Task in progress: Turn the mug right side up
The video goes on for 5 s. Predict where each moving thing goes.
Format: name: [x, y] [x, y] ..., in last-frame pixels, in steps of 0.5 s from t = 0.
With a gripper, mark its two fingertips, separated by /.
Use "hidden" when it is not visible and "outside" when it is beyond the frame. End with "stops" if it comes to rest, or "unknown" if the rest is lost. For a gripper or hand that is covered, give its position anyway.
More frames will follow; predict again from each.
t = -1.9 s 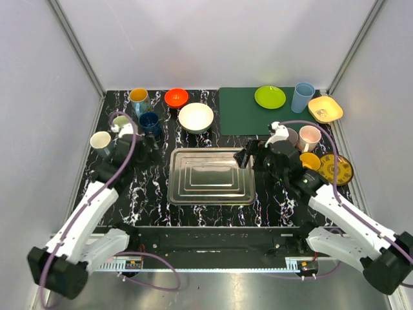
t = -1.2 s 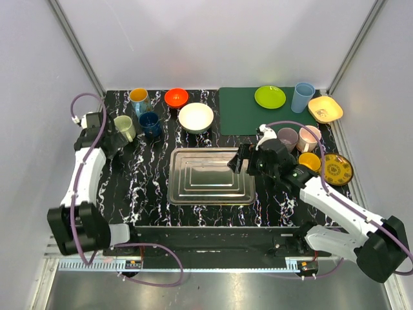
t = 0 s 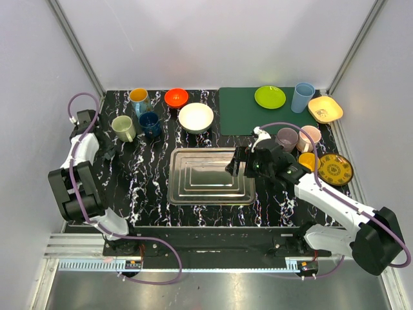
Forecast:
grey faceted mug: [104, 145] [104, 145] [115, 129] [174, 131] [211, 132] [210, 129] [212, 130] [210, 130] [218, 129] [241, 145] [241, 160]
robot's left gripper: [105, 154]/[111, 150] [108, 153]/[109, 152] [122, 140]/[124, 139] [181, 149]/[182, 148] [204, 149]/[204, 149] [205, 144]/[205, 144] [210, 148]/[210, 148] [208, 148]/[208, 148] [204, 159]/[206, 158] [173, 162]/[184, 158] [165, 175]/[179, 170]
robot's right gripper: [227, 168]/[246, 169] [227, 168]/[246, 169] [227, 165]/[245, 166] [214, 160]/[219, 161] [209, 155]/[212, 156] [211, 154]/[213, 152] [210, 146]/[212, 147] [210, 143]/[210, 143] [216, 141]/[217, 141] [246, 155]/[249, 155] [244, 170]/[246, 170]

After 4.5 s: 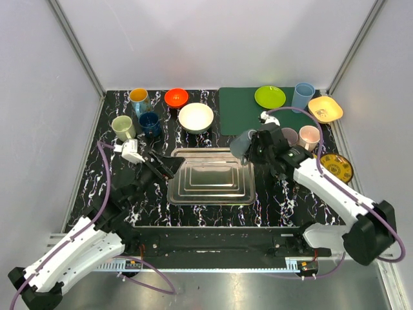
grey faceted mug: [243, 146] [241, 161] [240, 157] stops
light green mug: [124, 129] [124, 129] [124, 129] [124, 129] [124, 129] [124, 129] [124, 129] [121, 130] [122, 113] [184, 127] [197, 127]
robot's left gripper: [172, 162]/[184, 158] [165, 175]/[179, 170] [163, 175]/[178, 170] [146, 169]/[167, 162] [118, 152]/[135, 141] [123, 144]/[135, 137] [122, 138]/[131, 133] [127, 136]/[128, 135] [127, 126]/[128, 124] [182, 142]/[182, 141] [196, 144]/[196, 144]
robot's right gripper: [246, 155]/[249, 155] [244, 169]/[246, 169] [242, 163]/[245, 163] [231, 155]/[250, 155] [228, 153]/[245, 151] [229, 155]/[246, 153] [229, 156]/[246, 155] [229, 157]/[246, 155] [218, 158]/[233, 156] [201, 150]/[205, 149] [195, 145]/[197, 145]

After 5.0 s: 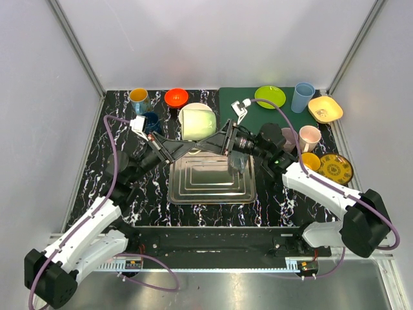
light green mug: [198, 127] [197, 125] [202, 131] [208, 150] [217, 164] stops
dark blue mug: [150, 125] [150, 125] [150, 125] [150, 125] [150, 125] [150, 125] [150, 125] [150, 125] [150, 125] [149, 127] [162, 123]
robot's left gripper: [196, 143]/[196, 143] [193, 143]/[194, 143] [185, 155]/[190, 153] [146, 166]/[160, 158] [144, 169]/[159, 162] [142, 168]/[161, 160] [143, 139]/[161, 132] [143, 135]/[156, 131] [147, 133]/[152, 132] [146, 141]/[148, 141] [167, 138]/[168, 137]
robot's right gripper: [195, 144]/[197, 145] [195, 144]/[196, 144] [206, 144]/[208, 144] [214, 167]/[216, 166] [221, 173]/[223, 173] [208, 164]/[225, 161] [211, 152]/[228, 147] [217, 156]/[234, 151] [218, 156]/[235, 151] [217, 157]/[234, 151] [200, 160]/[212, 157]

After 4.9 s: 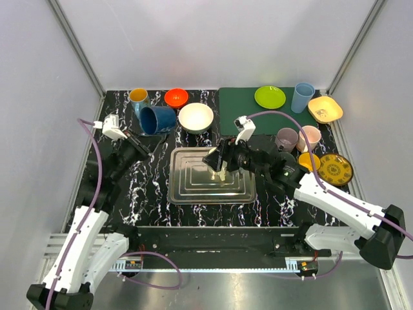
dark blue mug: [157, 121] [183, 132] [186, 131] [186, 128] [185, 126] [191, 141] [191, 154] [192, 160] [197, 157] stops
robot's left gripper: [161, 137]/[162, 137] [180, 145]/[180, 145] [184, 149]/[184, 149] [187, 146]/[187, 146] [186, 146]/[186, 146] [180, 156]/[185, 156] [141, 161]/[152, 154] [139, 164]/[151, 157] [142, 166]/[155, 159] [142, 160]/[160, 150] [130, 119]/[143, 111]
robot's right gripper: [204, 158]/[219, 155] [189, 155]/[194, 153] [189, 147]/[191, 147] [190, 144]/[190, 144] [188, 144]/[188, 144] [204, 150]/[204, 150] [198, 172]/[199, 172] [197, 167]/[198, 167] [204, 164]/[205, 164] [186, 157]/[206, 152] [207, 141]/[229, 134]

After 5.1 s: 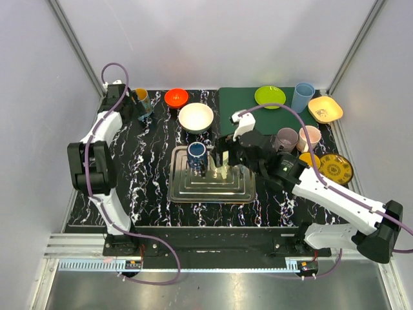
blue butterfly mug with yellow inside: [141, 104] [141, 104] [140, 104] [139, 117] [141, 99] [172, 109] [177, 112] [172, 109] [170, 119] [174, 143] [174, 152]
robot's left gripper: [131, 119]/[145, 112] [132, 106]/[145, 103] [140, 108]/[141, 108] [139, 120]/[141, 119] [142, 112]/[144, 110] [168, 123]/[168, 122] [172, 129]/[172, 128] [172, 127]/[171, 127] [159, 135]/[166, 130] [103, 153]/[117, 136] [110, 159]/[126, 142]
robot's right gripper: [212, 151]/[234, 145] [220, 153]/[242, 147] [221, 155]/[243, 149] [219, 155]/[240, 149] [189, 154]/[205, 150] [178, 146]/[186, 143] [179, 129]/[183, 128] [175, 128]/[175, 128] [178, 132]/[181, 132] [178, 154]/[182, 152] [175, 156]/[180, 154]

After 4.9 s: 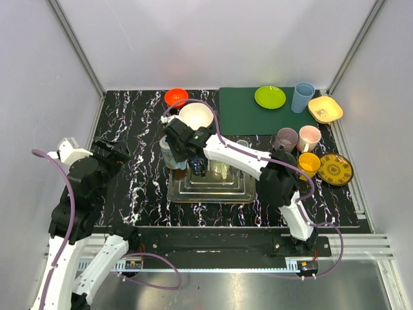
robot's left gripper: [110, 159]/[125, 142] [115, 162]/[131, 146] [119, 164]/[135, 148] [123, 164]/[138, 149] [124, 165]/[138, 150] [124, 165]/[138, 150] [124, 165]/[139, 150] [146, 165]/[164, 157] [151, 169]/[170, 161] stops
robot's right gripper: [177, 158]/[181, 156] [179, 154]/[183, 152] [180, 153]/[185, 151] [182, 155]/[186, 154] [182, 160]/[186, 158] [179, 159]/[190, 156] [179, 152]/[192, 148] [256, 157]/[274, 159] [270, 182]/[287, 187] [271, 176]/[287, 182] [274, 172]/[285, 176]

